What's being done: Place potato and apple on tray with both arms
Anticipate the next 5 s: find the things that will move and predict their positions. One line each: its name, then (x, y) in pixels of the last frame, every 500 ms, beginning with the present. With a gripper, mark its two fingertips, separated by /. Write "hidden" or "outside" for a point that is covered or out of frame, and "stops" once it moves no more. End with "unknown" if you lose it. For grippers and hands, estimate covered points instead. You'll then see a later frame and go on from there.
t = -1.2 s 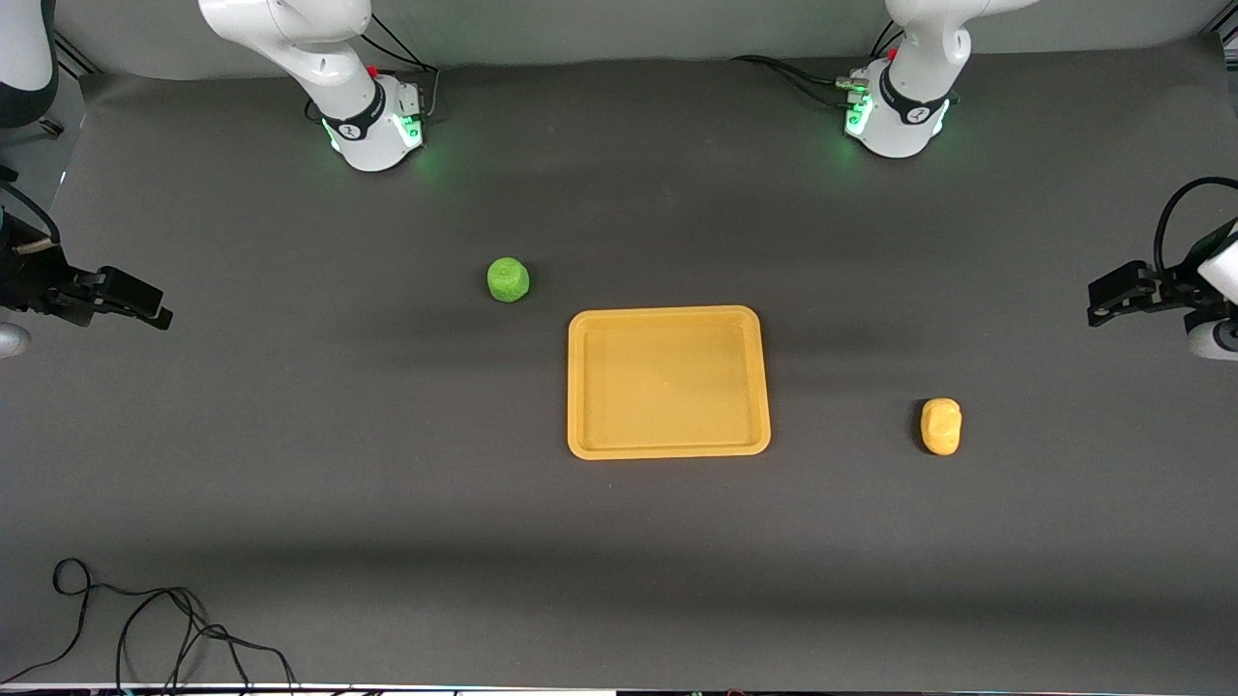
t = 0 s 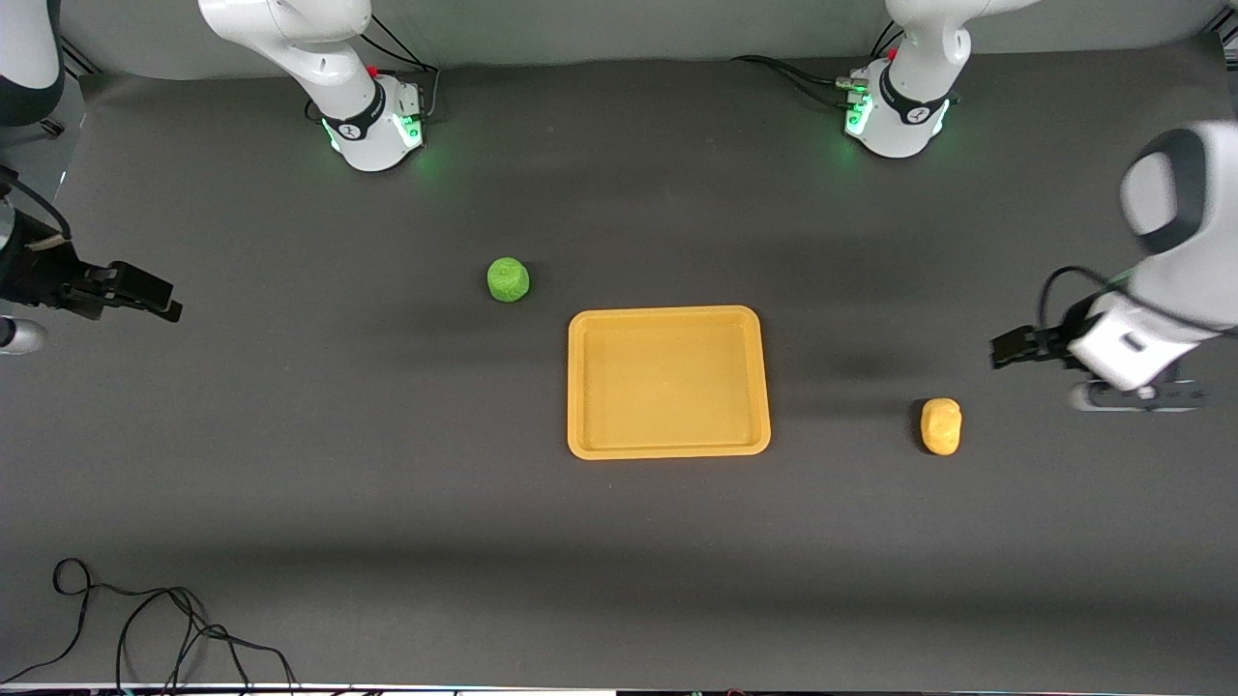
green apple: (507, 278) (507, 278) (507, 278) (507, 278) (507, 278) (507, 278) (507, 278) (499, 285) (520, 298) (567, 311) (617, 323)
yellow potato: (940, 425) (940, 425) (940, 425) (940, 425) hidden hidden hidden (735, 379) stops
robot's left gripper: (997, 361)/(1063, 361) (938, 380)/(995, 382) (906, 417)/(958, 426) (937, 410)/(971, 416) (839, 416)/(874, 418) (735, 386)/(768, 389) (717, 378)/(763, 382) (781, 401)/(841, 398) (995, 375)/(1071, 374) (1082, 342)/(1165, 343) (1072, 338)/(1154, 341)
robot's right gripper: (104, 313)/(176, 315) (239, 295)/(311, 293) (382, 242)/(447, 241) (438, 188)/(498, 186) (445, 214)/(500, 213) (471, 261)/(521, 262) (480, 282)/(526, 283) (484, 291)/(519, 293) (435, 277)/(478, 282) (473, 284)/(523, 285) (605, 319)/(654, 318)

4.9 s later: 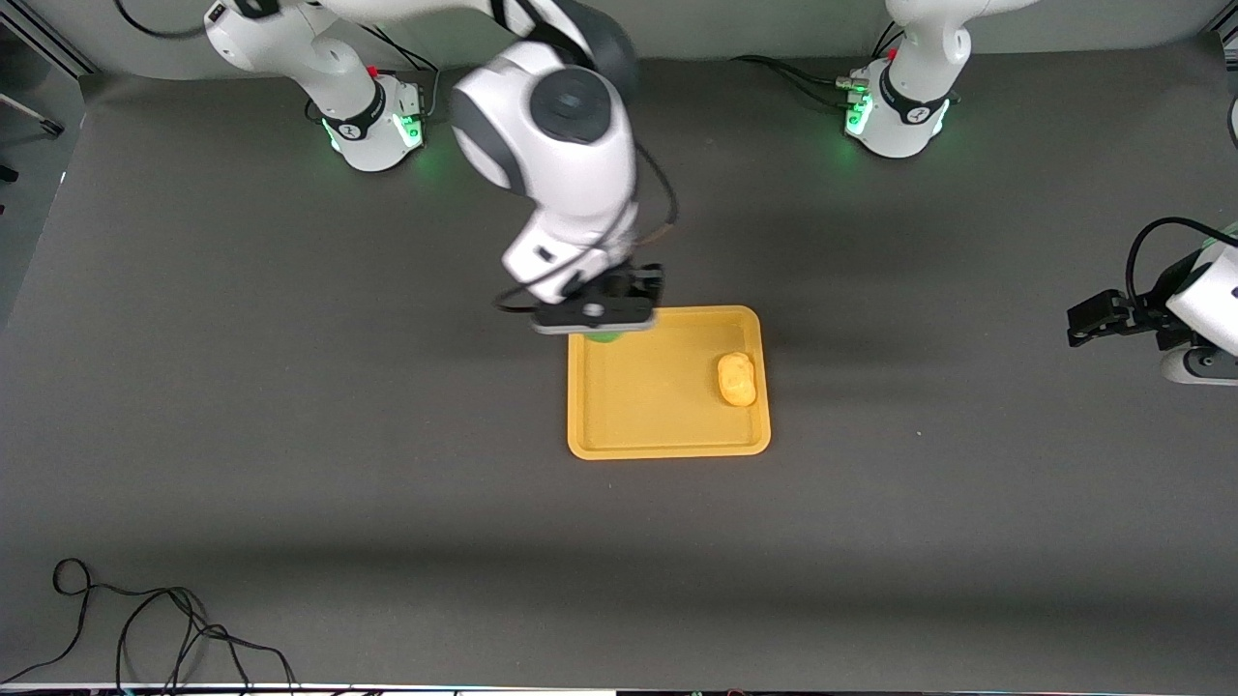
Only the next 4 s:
green apple: (604, 321) (667, 334) (662, 377) stops
robot's left gripper: (1075, 339)/(1158, 341) (1083, 335)/(1166, 340) (1076, 330)/(1159, 336) (1075, 320)/(1157, 328) (1059, 330)/(1138, 341) (1079, 318)/(1165, 328) (1069, 310)/(1153, 321) (1052, 311)/(1135, 323) (1046, 307)/(1130, 318)
robot's right gripper: (578, 319)/(628, 317) (645, 348)/(687, 346) (645, 379)/(684, 378) (637, 388)/(686, 386) (609, 341)/(670, 341) (454, 312)/(528, 313) (251, 296)/(330, 293) (92, 299)/(173, 295) (77, 303)/(156, 300)

